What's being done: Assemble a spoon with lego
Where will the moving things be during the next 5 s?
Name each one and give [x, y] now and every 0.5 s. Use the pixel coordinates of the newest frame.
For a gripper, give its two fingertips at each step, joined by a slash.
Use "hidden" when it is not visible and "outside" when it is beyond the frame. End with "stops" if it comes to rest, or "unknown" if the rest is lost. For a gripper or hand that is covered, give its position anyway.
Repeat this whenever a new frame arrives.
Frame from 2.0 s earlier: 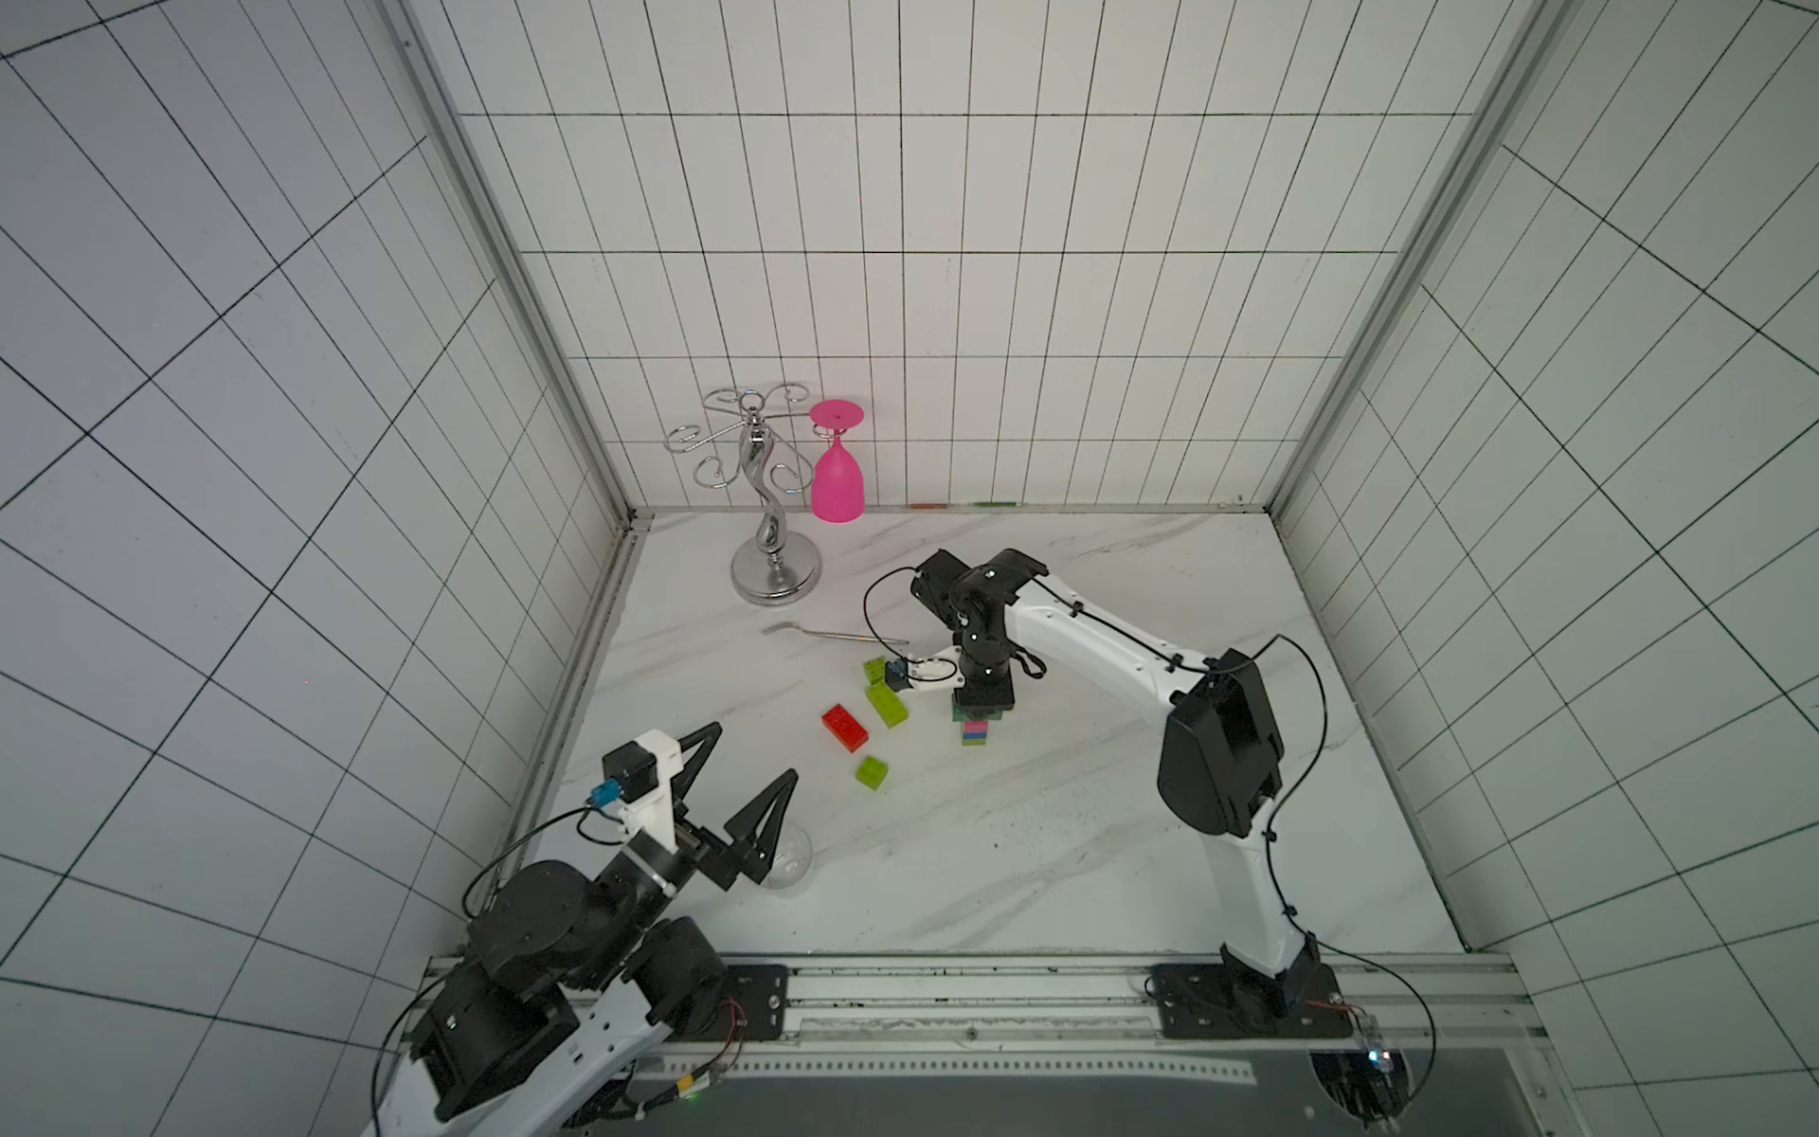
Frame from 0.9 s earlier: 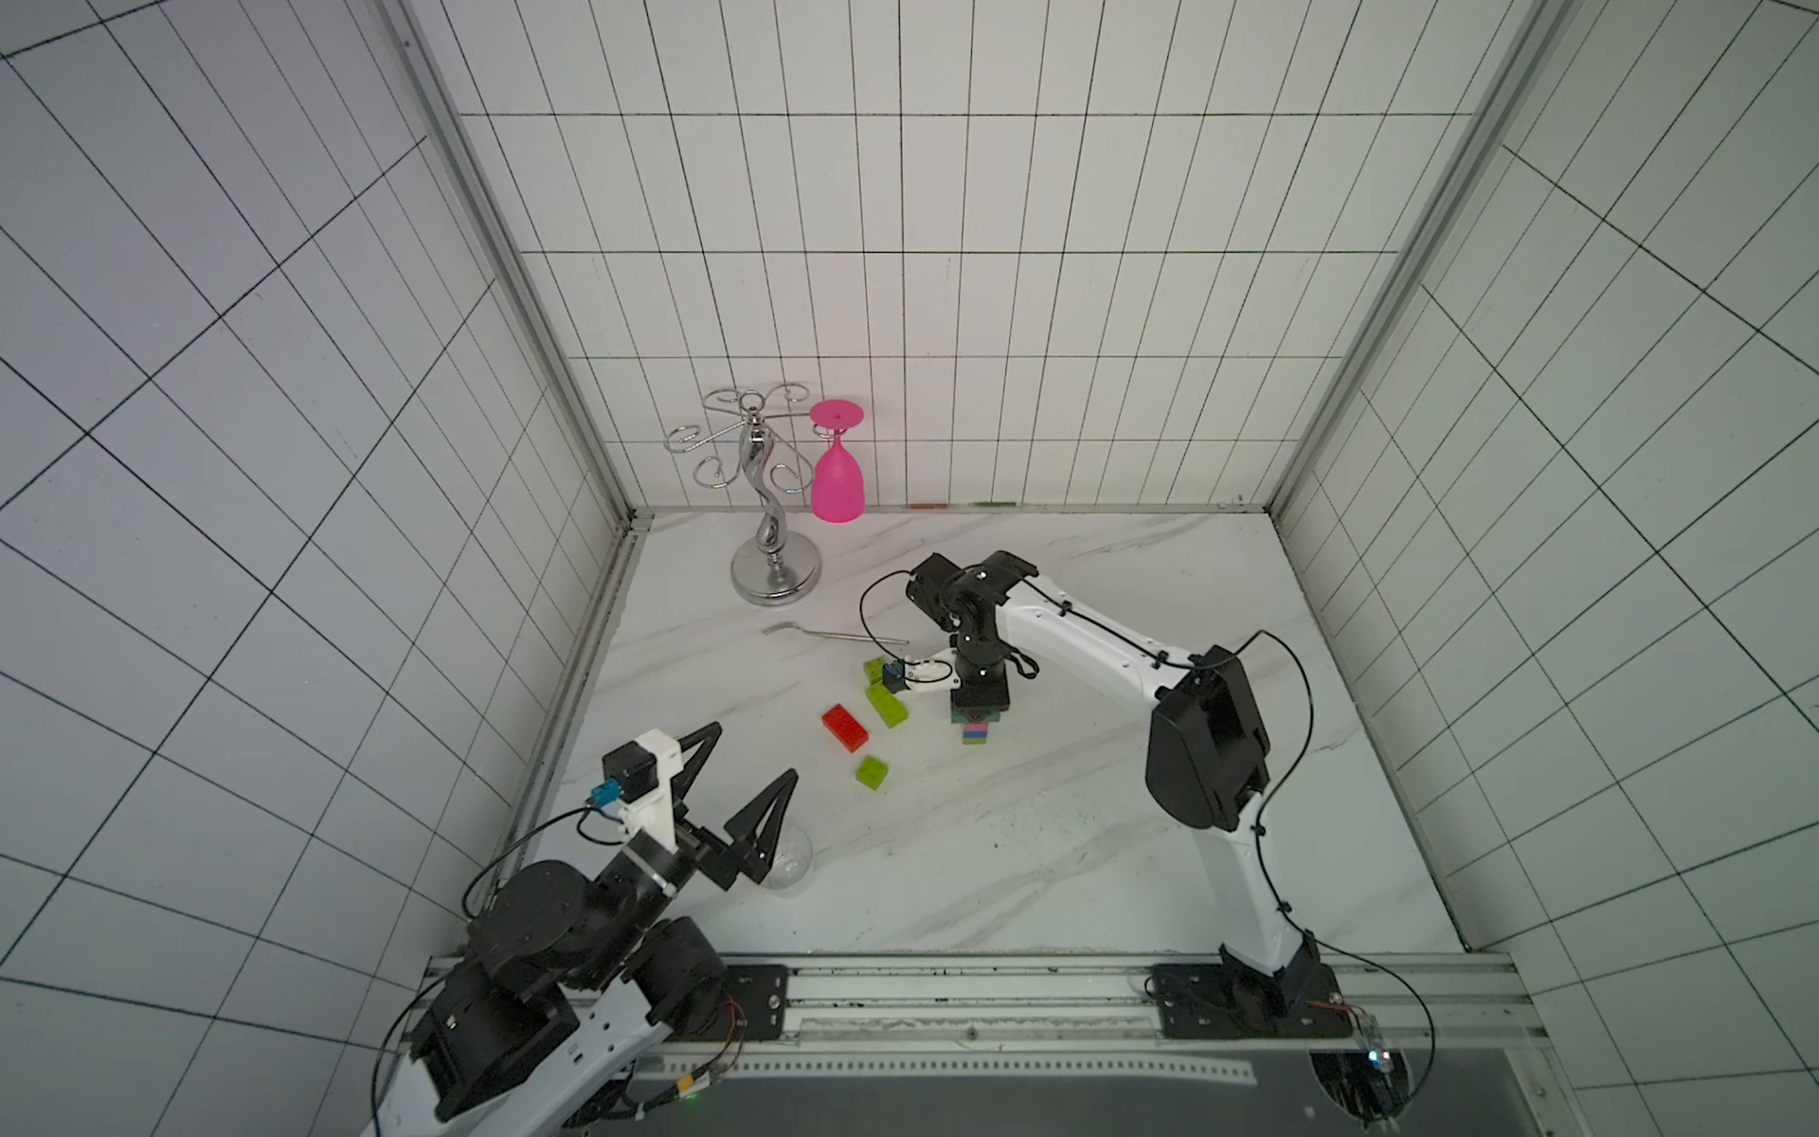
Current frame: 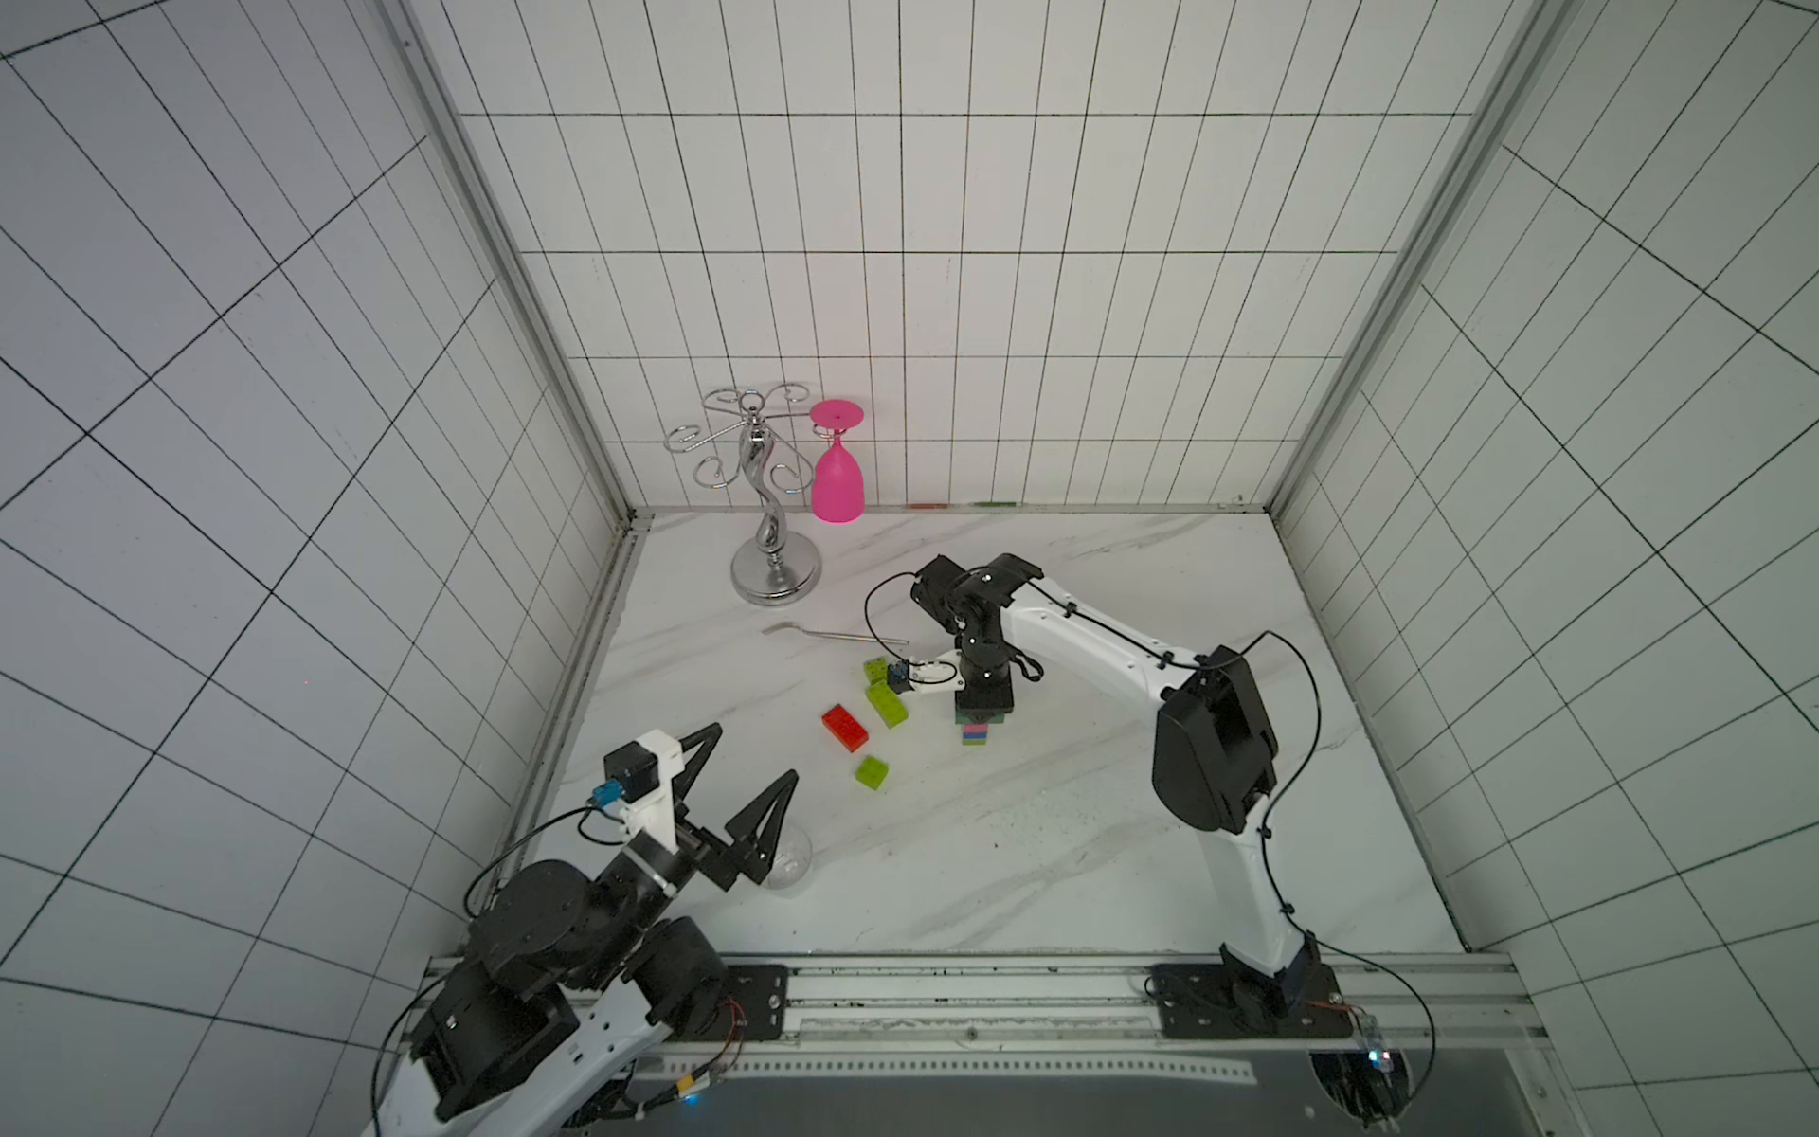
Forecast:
robot's left gripper: [724, 730]/[794, 773] [724, 730]/[794, 773] [724, 730]/[794, 774] [725, 730]/[795, 774] [725, 731]/[795, 774] [725, 731]/[795, 774] [725, 728]/[796, 770] [787, 704]/[846, 712] [832, 719]/[874, 715] [821, 724]/[857, 718] [824, 736]/[849, 731]
robot's right gripper: [979, 718]/[977, 698] [976, 721]/[974, 700] [970, 729]/[968, 708] [972, 736]/[970, 715] [963, 738]/[961, 718] [969, 753]/[967, 713] [972, 727]/[976, 656] [1091, 683]/[1167, 642] [1099, 725]/[1163, 710] [1087, 727]/[1147, 713] [1079, 733]/[1139, 718]

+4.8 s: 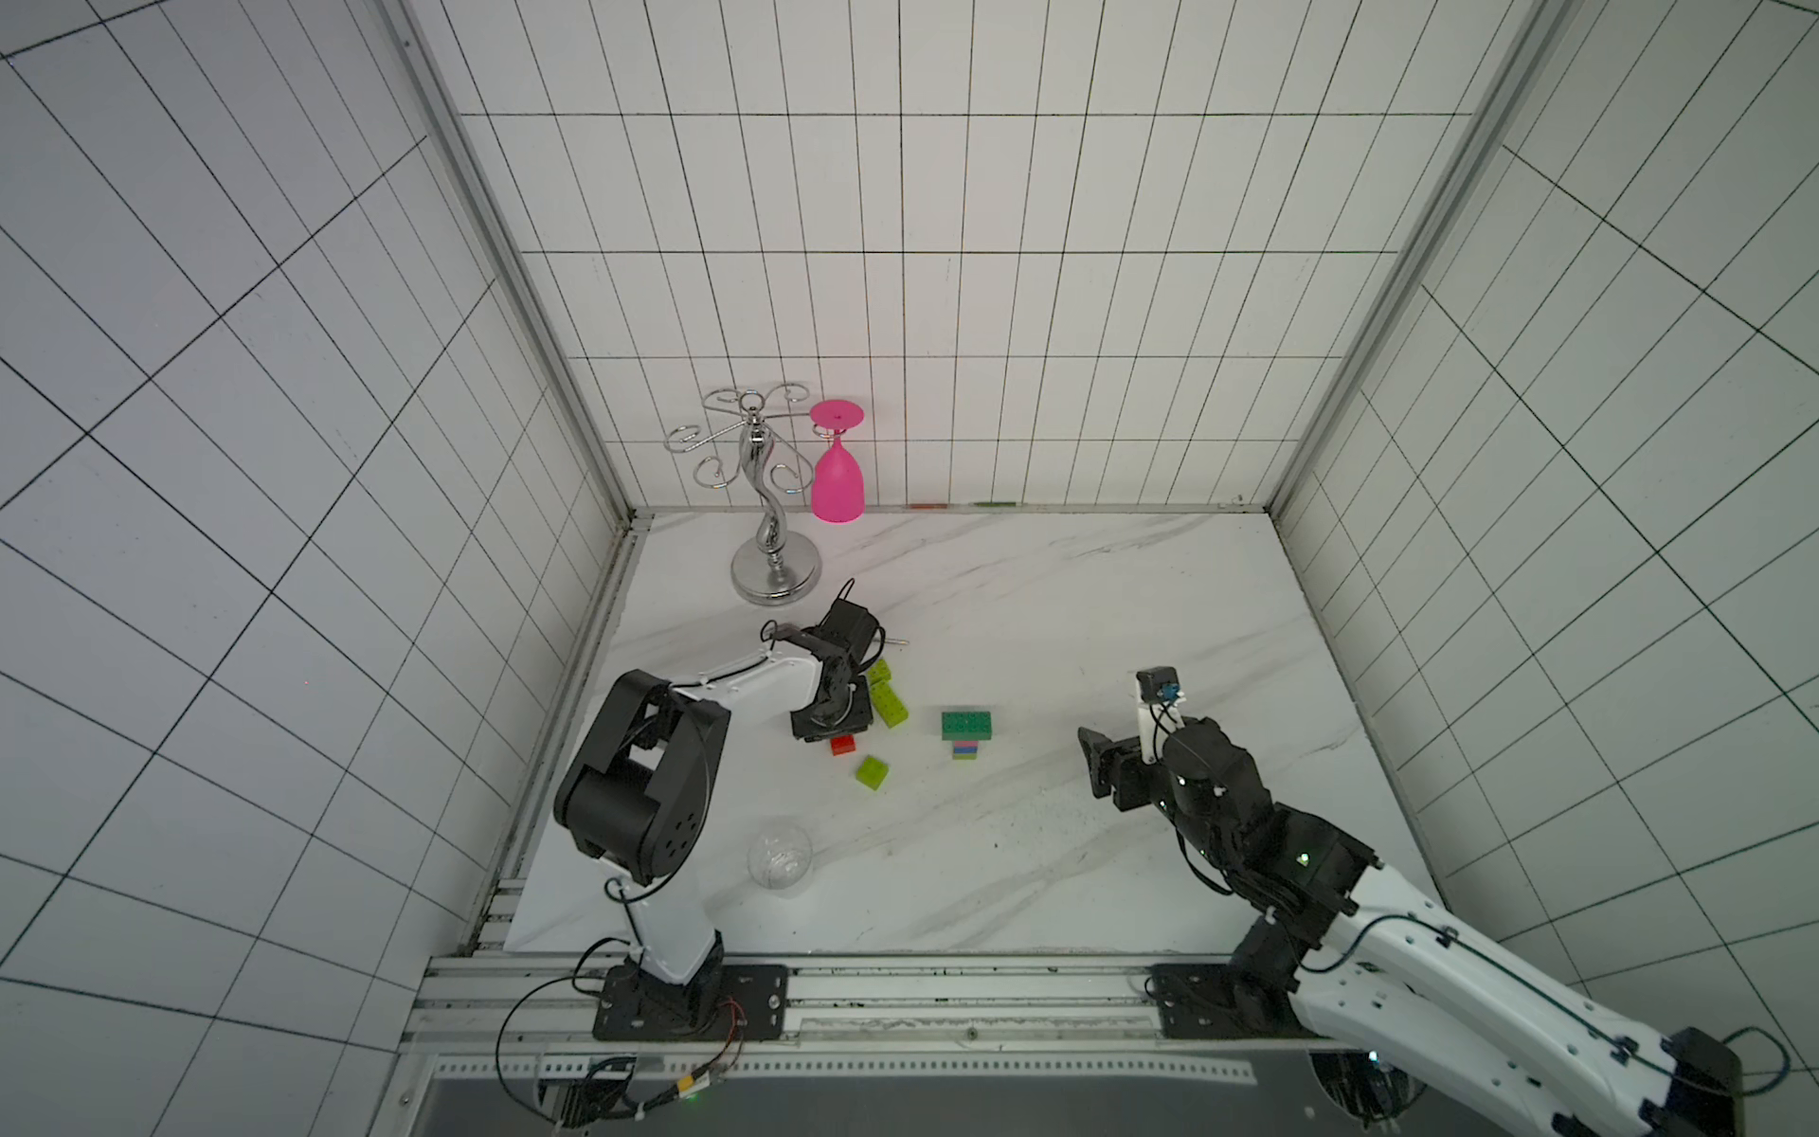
red lego brick: [841, 733] [827, 748] [827, 745] [828, 738] [829, 731] [858, 702] [913, 718] [946, 727] stops
robot's left gripper: [827, 729]/[853, 724] [805, 747]/[843, 744] [811, 719]/[842, 716] [810, 726]/[834, 723] [814, 727]/[832, 725] [867, 658]/[882, 668] [951, 690]/[952, 709] [981, 716]/[979, 734] stops

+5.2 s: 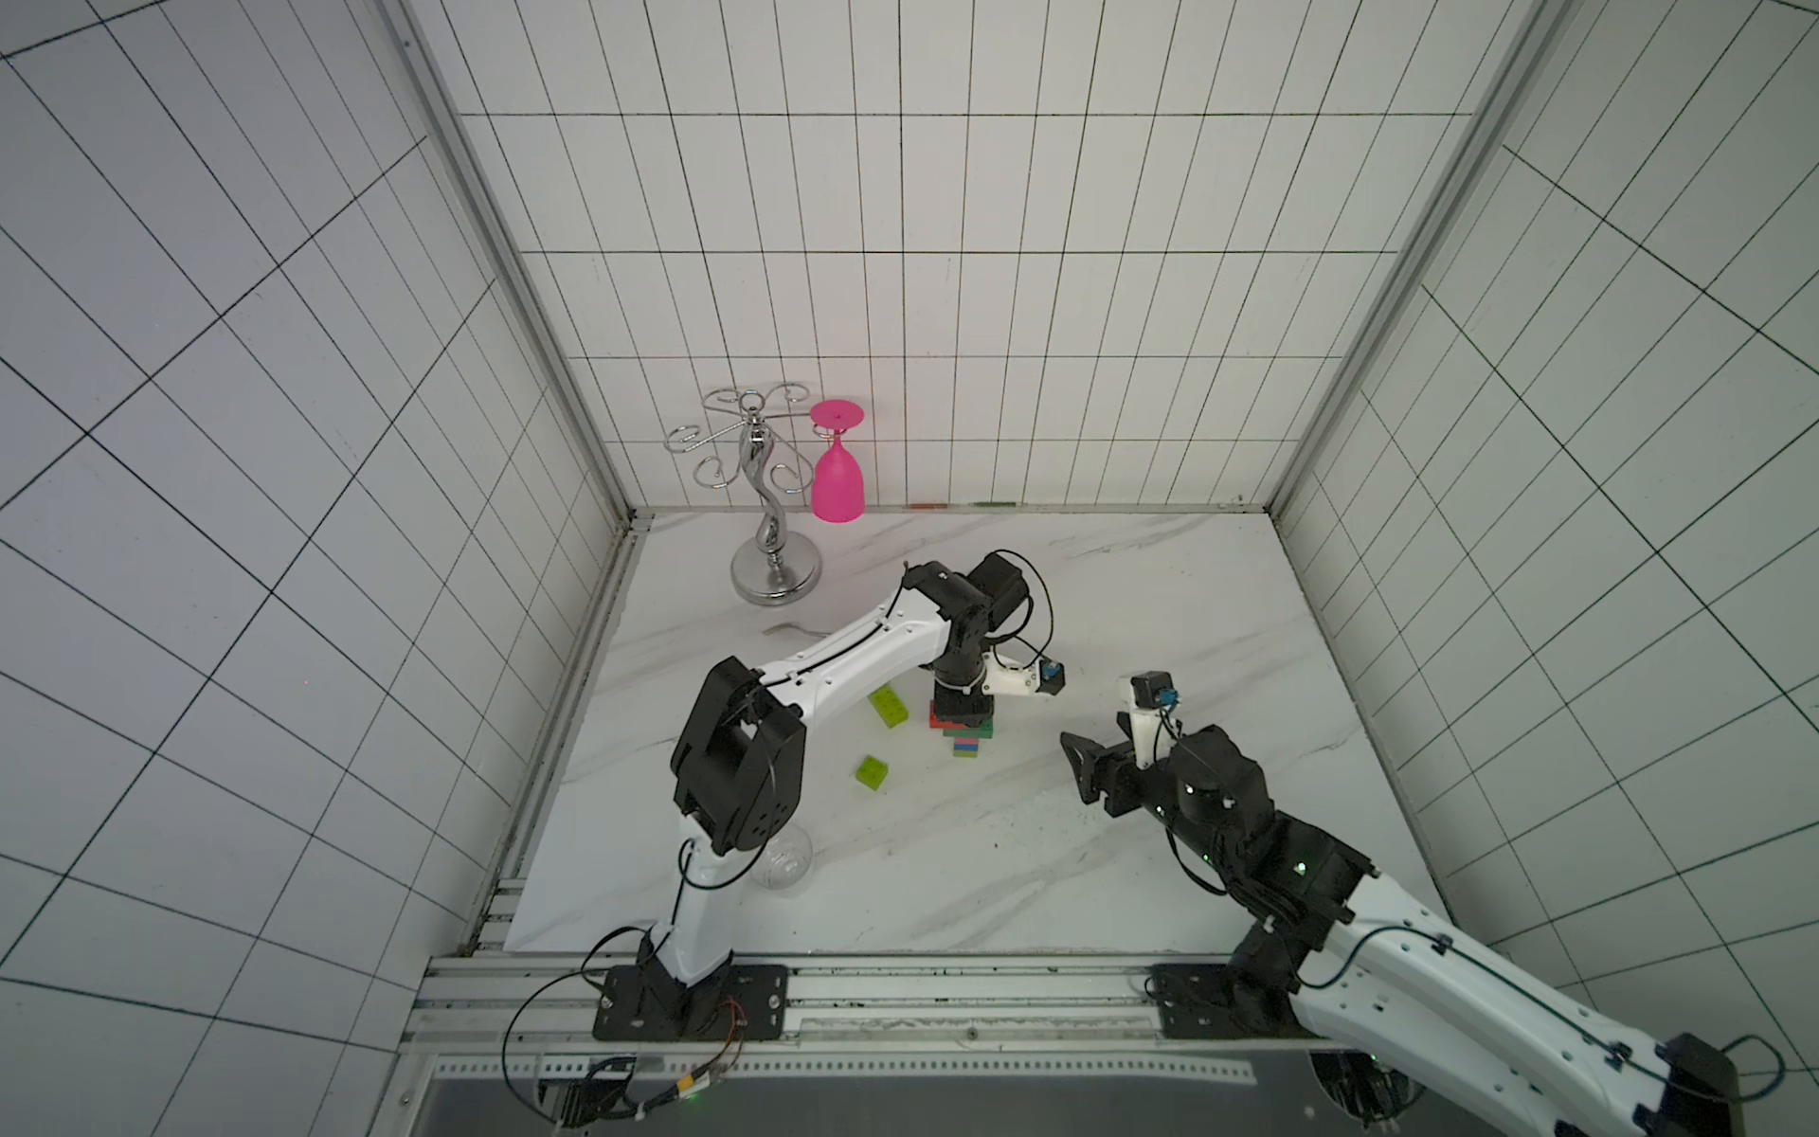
robot's left gripper: [975, 707]/[975, 725] [976, 710]/[976, 727] [974, 713]/[974, 731] [975, 714]/[975, 732] [973, 706]/[977, 741] [962, 667]/[976, 734] [786, 644]/[859, 685] [648, 720]/[729, 731] stops
robot's right gripper: [1064, 736]/[1117, 718] [1063, 736]/[1117, 718] [1064, 736]/[1117, 717] [1065, 735]/[1119, 717] [1063, 736]/[1118, 717] [1062, 737]/[1115, 718] [1034, 768]/[1073, 742] [906, 748]/[929, 717] [857, 773]/[877, 741] [862, 783]/[879, 754] [862, 783]/[875, 759]

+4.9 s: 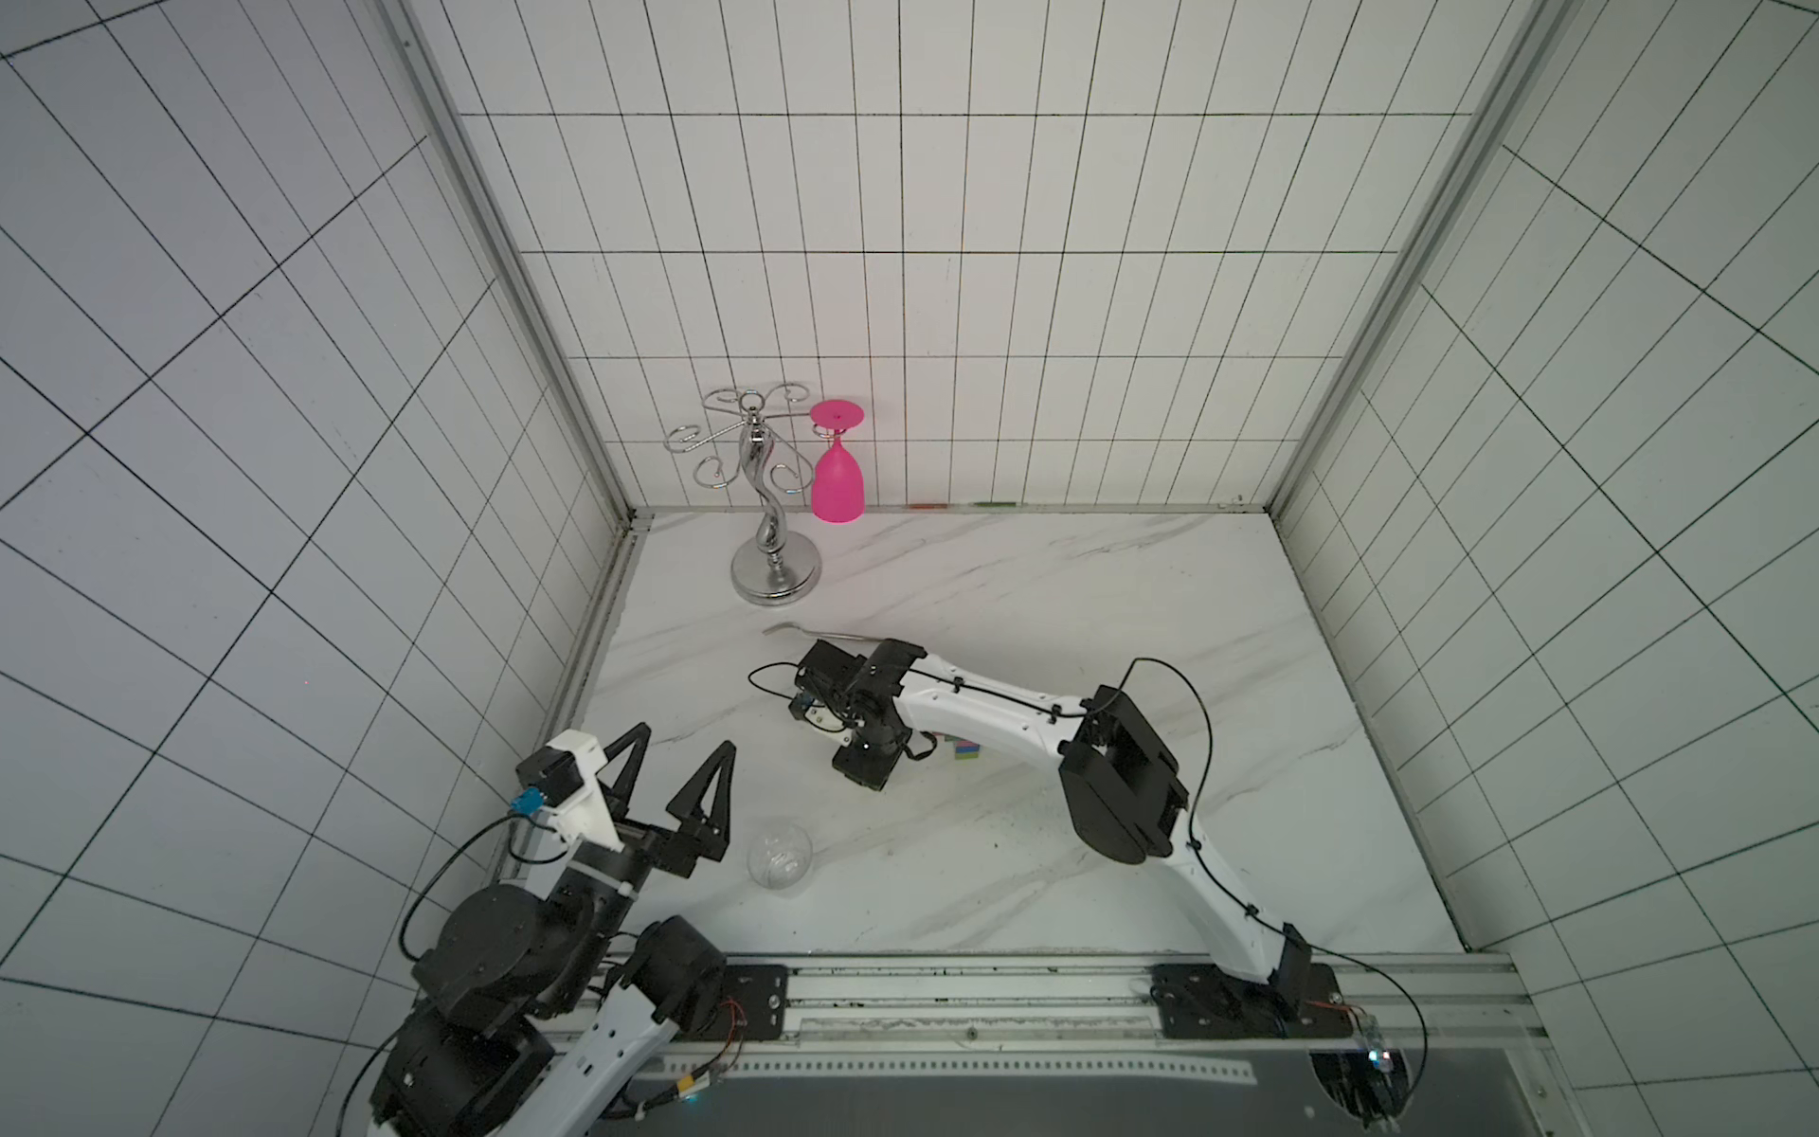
robot's left gripper: [652, 728]/[731, 745] [652, 728]/[731, 745] [652, 728]/[731, 745] [656, 728]/[733, 746] [796, 717]/[850, 717] [880, 714]/[918, 705] [910, 714]/[937, 708] [921, 713]/[944, 709] [923, 722]/[943, 718] stops
robot's right gripper: [861, 781]/[875, 757] [862, 781]/[874, 758] [864, 779]/[874, 760] [872, 758]/[881, 737] [995, 714]/[998, 689] [1021, 721]/[1016, 700] [1005, 712]/[1001, 693] [1001, 713]/[998, 696] [1000, 717]/[997, 702] stops

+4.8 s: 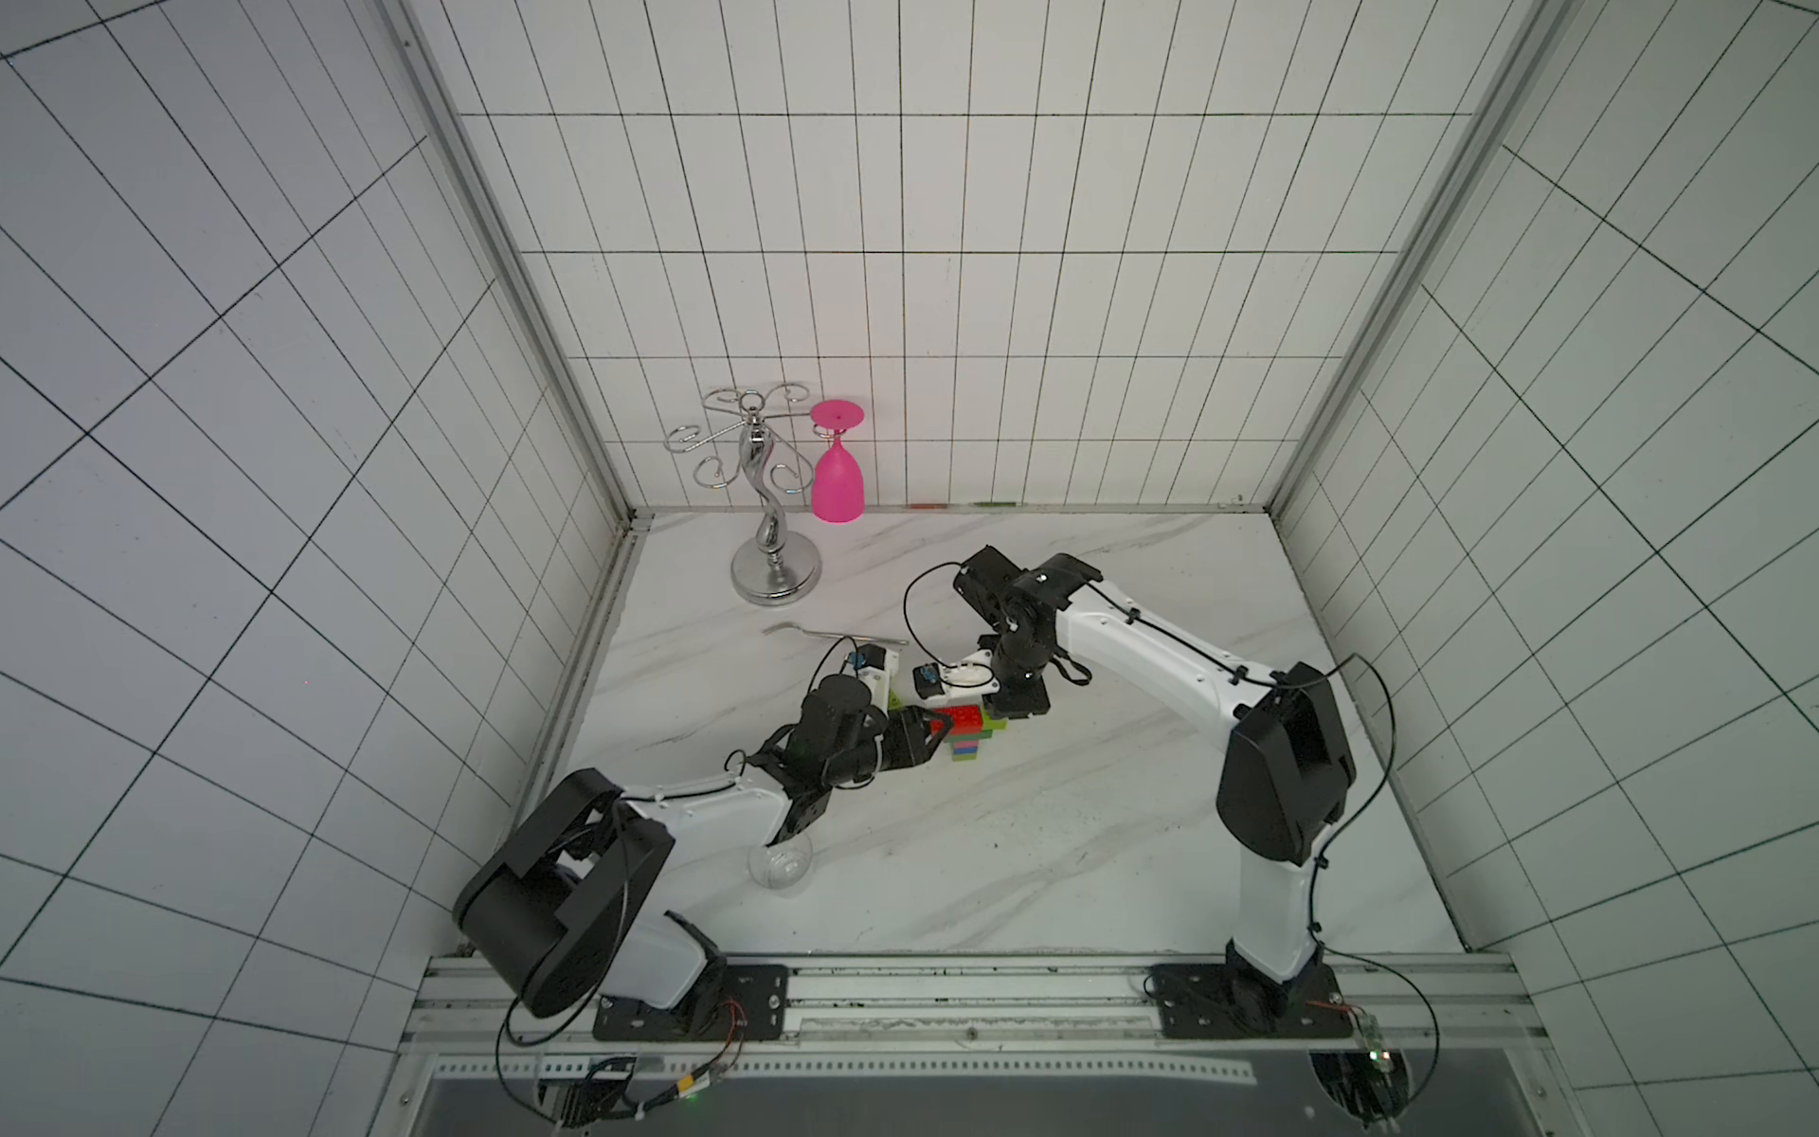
long lime lego brick: [887, 702] [887, 702] [887, 702] [887, 702] [887, 702] [887, 702] [887, 703] [882, 715] [873, 739] hidden hidden
robot's left gripper: [933, 724]/[950, 721] [935, 724]/[952, 721] [936, 723]/[953, 720] [935, 724]/[952, 721] [924, 723]/[950, 719] [860, 688]/[893, 682] [848, 701]/[884, 692] [867, 698]/[894, 695] [872, 772]/[891, 775] [913, 815]/[938, 827] [867, 737]/[915, 752]
robot's right gripper: [993, 718]/[990, 706] [985, 723]/[984, 717] [985, 725]/[984, 721] [979, 720]/[977, 698] [993, 673]/[996, 641] [1025, 659]/[1048, 626] [1053, 688]/[1088, 661] [1046, 700]/[1078, 673] [1053, 701]/[1085, 676] [1080, 714]/[1116, 690] [1059, 741]/[1095, 731]

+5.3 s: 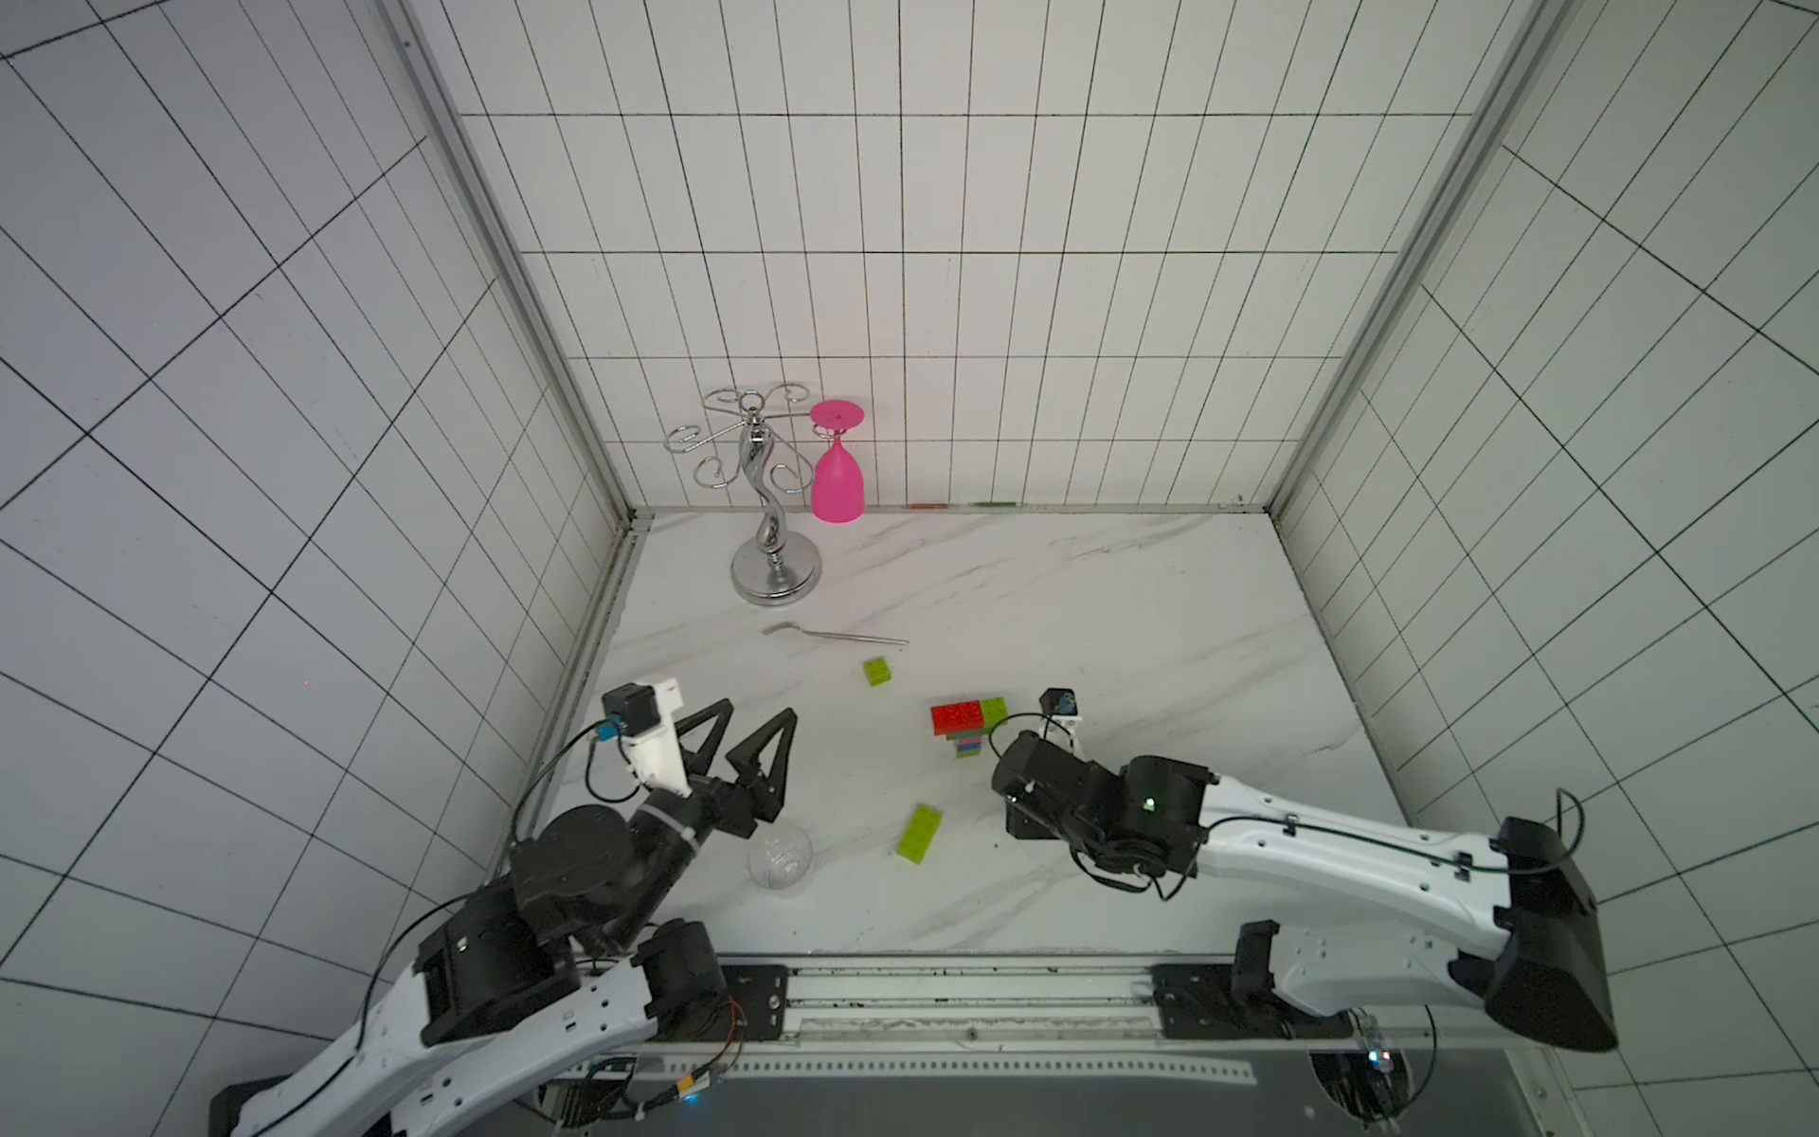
robot's left gripper: [737, 705]/[797, 715] [630, 737]/[692, 750] [643, 743]/[705, 761] stops
robot's right gripper: [1007, 789]/[1048, 790] [908, 810]/[947, 820] [903, 824]/[939, 835] [907, 826]/[931, 833] [903, 819]/[931, 827] stops

